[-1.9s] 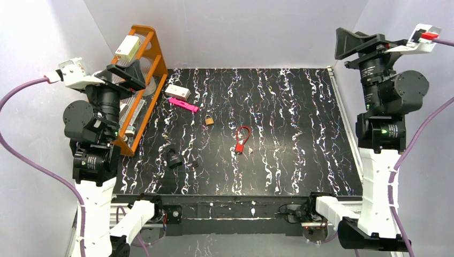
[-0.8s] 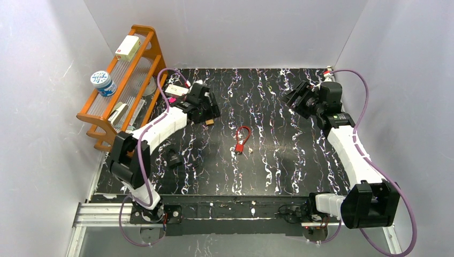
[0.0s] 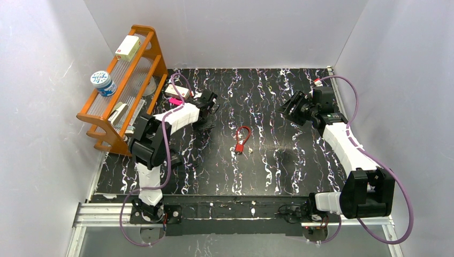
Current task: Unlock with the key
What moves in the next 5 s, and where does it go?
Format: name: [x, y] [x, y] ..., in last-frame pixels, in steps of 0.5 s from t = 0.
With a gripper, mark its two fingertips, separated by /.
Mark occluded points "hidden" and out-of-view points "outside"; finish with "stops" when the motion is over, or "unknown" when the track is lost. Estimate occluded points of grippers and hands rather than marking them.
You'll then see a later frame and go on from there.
robot's left gripper: [202, 130]/[210, 128] [203, 128]/[210, 126] [206, 125]/[208, 125] [204, 128]/[207, 127] [204, 129]/[206, 129] [202, 131]/[207, 129] [202, 133]/[204, 132] [201, 133]/[203, 132] [201, 132]/[201, 132] [211, 115]/[211, 115] [232, 107]/[232, 107]
robot's right gripper: [278, 110]/[287, 116] [277, 110]/[286, 117] [274, 116]/[281, 122] [273, 117]/[280, 122] [272, 117]/[279, 122] [272, 116]/[278, 121] [272, 115]/[278, 120] [271, 115]/[278, 120] [271, 116]/[277, 120] [260, 110]/[268, 120] [250, 98]/[252, 111]

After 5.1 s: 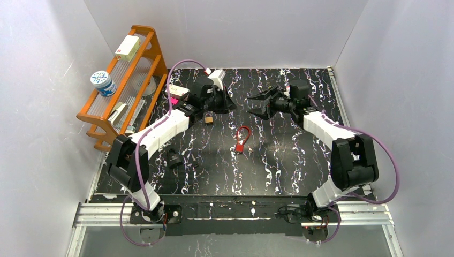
small silver key: [238, 107] [241, 104] [243, 104] [242, 104] [241, 104] [249, 96] [250, 88] [251, 92] [251, 92] [251, 90] [250, 86]
robot's left gripper: [237, 107]/[237, 107] [241, 102]/[241, 102] [242, 102]/[242, 102] [241, 104]/[241, 104] [240, 105]/[240, 105] [231, 100]/[243, 95] [241, 83]/[246, 78] [246, 86]/[248, 84] [250, 90]/[251, 89] [250, 88]/[250, 88] [248, 83]/[248, 83]
robot's right gripper: [248, 97]/[248, 110] [244, 102]/[244, 114] [241, 99]/[241, 110] [240, 101]/[239, 106] [240, 103]/[240, 103] [250, 93]/[250, 93] [251, 89]/[251, 89] [252, 92]/[252, 92] [251, 92]/[251, 92] [251, 90]/[251, 91] [254, 83]/[255, 85]

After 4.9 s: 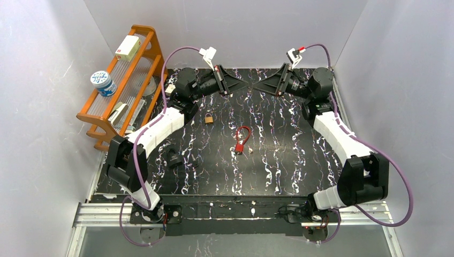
robot's left gripper: [248, 84]/[248, 84] [248, 80]/[248, 80] [248, 77]/[248, 77] [248, 77]/[248, 77] [248, 77]/[248, 77] [248, 76]/[248, 76] [248, 76]/[248, 76] [247, 76]/[247, 76] [247, 76]/[247, 76] [247, 75]/[247, 75] [228, 76]/[232, 70]

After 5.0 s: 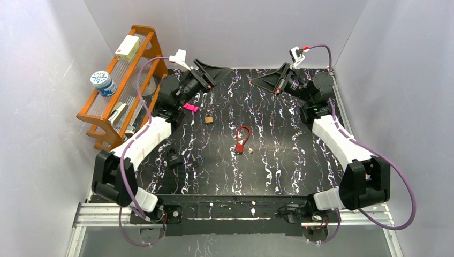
brass padlock: [209, 119] [209, 119] [209, 119] [210, 119] [210, 120] [211, 121] [214, 120] [219, 119] [222, 125] [223, 125] [221, 116]
small silver key: [250, 82] [254, 90] [258, 98] [256, 100] [253, 99] [250, 98] [249, 100] [249, 103] [250, 108] [248, 112] [237, 114]
robot's left gripper: [224, 75]/[229, 69] [201, 107]/[214, 98] [200, 123]/[214, 118] [203, 122]/[213, 120] [207, 123]/[212, 122] [210, 124]/[215, 123] [216, 122]/[221, 120] [220, 120]/[225, 117] [224, 128]/[227, 123] [226, 128]/[229, 122] [224, 120]/[225, 114]
robot's right gripper: [252, 79]/[252, 79] [257, 91]/[257, 91] [258, 99]/[258, 99] [258, 101]/[258, 101] [257, 102]/[257, 102] [253, 98]/[253, 98] [251, 96]/[251, 96] [250, 100]/[250, 100] [251, 108]/[251, 108] [248, 112]/[248, 112] [237, 115]/[237, 115]

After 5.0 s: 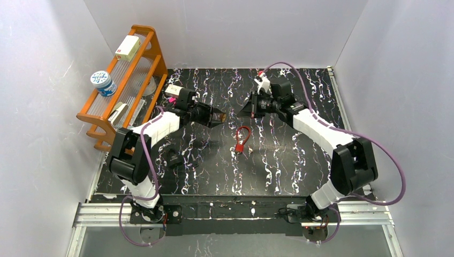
brass padlock: [221, 116] [219, 115] [220, 115] [221, 115] [221, 114] [222, 114] [222, 114] [221, 115] [221, 113] [221, 110] [225, 98]
small silver key: [238, 114] [229, 118] [228, 120] [227, 119] [227, 117] [226, 116] [226, 116] [226, 117] [225, 115] [225, 112] [229, 100]
robot's left gripper: [224, 120]/[225, 114] [223, 118]/[224, 112] [224, 119]/[225, 113] [224, 118]/[225, 112] [225, 116]/[226, 110] [225, 116]/[226, 110] [225, 116]/[226, 110] [225, 117]/[225, 111] [225, 115]/[225, 109] [226, 112]/[226, 106] [228, 99]/[228, 93]
robot's right gripper: [238, 115]/[238, 115] [230, 118]/[230, 118] [230, 121]/[230, 121] [230, 118]/[230, 118] [229, 117]/[229, 117] [229, 116]/[229, 116] [229, 116]/[229, 116] [228, 117]/[228, 117] [226, 113]/[226, 113] [227, 110]/[227, 110] [230, 97]/[230, 98]

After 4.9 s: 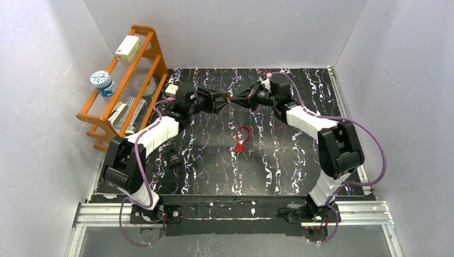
brass padlock: [225, 98] [223, 100] hidden [225, 107] [225, 113] [228, 117] [228, 114] [222, 108] [225, 112] [226, 115] hidden
small silver key: [229, 100] [228, 102] hidden [229, 106] [228, 109] [230, 113] [231, 112] [226, 106] [228, 108] hidden hidden
robot's left gripper: [228, 100]/[228, 93] [223, 101]/[225, 95] [224, 108]/[228, 108] [225, 107]/[228, 111] [226, 112]/[229, 117] [228, 121]/[229, 126] [228, 115]/[230, 119] [220, 109]/[224, 112] [225, 113]/[228, 116] [226, 116]/[229, 120] [222, 111]/[227, 112]
robot's right gripper: [230, 98]/[230, 98] [243, 94]/[248, 103] [241, 90]/[251, 95] [234, 97]/[243, 100] [229, 105]/[231, 105] [231, 112]/[231, 112] [235, 92]/[242, 94] [231, 94]/[237, 106] [228, 101]/[230, 105] [228, 94]/[234, 104] [254, 102]/[260, 112]

